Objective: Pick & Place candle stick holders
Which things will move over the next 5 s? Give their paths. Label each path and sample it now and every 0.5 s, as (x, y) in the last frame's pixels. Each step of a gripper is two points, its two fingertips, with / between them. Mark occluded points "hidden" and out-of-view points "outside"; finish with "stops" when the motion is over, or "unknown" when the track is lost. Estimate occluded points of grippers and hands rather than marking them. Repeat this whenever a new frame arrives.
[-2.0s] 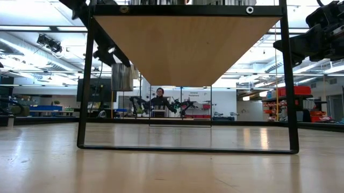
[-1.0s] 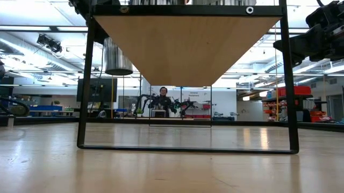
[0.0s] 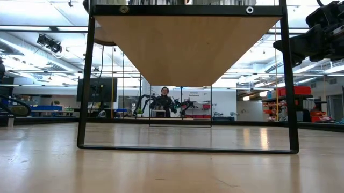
silver metal candle holder: (106, 24) (106, 15) (117, 23) (128, 33) hidden hidden hidden hidden hidden hidden hidden
robot's left gripper: (120, 19)/outside (125, 5)/outside (132, 14)/outside (144, 19)/outside (149, 21)/outside (153, 19)/outside (153, 19)/outside (153, 19)/outside (154, 21)/outside stops

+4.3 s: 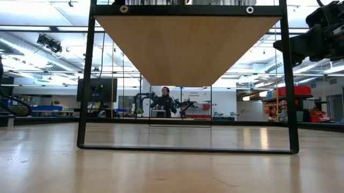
robot's left gripper: (154, 21)/outside (155, 21)/outside (157, 18)/outside (157, 18)/outside (162, 4)/outside (145, 6)/outside (132, 19)/(131, 5) (127, 35)/(127, 31) (130, 34)/(130, 34) (132, 29)/(132, 28) (140, 23)/(140, 23)

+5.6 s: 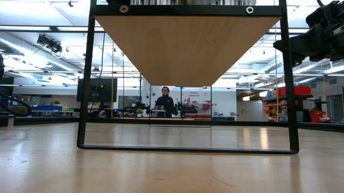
robot's left gripper: (153, 23)/(153, 23) (160, 28)/(160, 28) (165, 22)/(165, 22) (171, 14)/(171, 14) (171, 14)/(171, 14) outside outside outside (128, 8)/(128, 8) (124, 21)/(124, 21) (111, 29)/(111, 28)

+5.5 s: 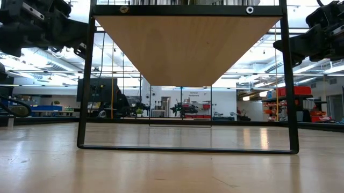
robot's left gripper: (101, 26)/(101, 26) (94, 23)/(94, 23) (90, 26)/(90, 26) (90, 32)/(90, 32) (87, 40)/(87, 40) (88, 41)/(88, 40) (88, 42)/(88, 41) (89, 38)/(88, 38) stops

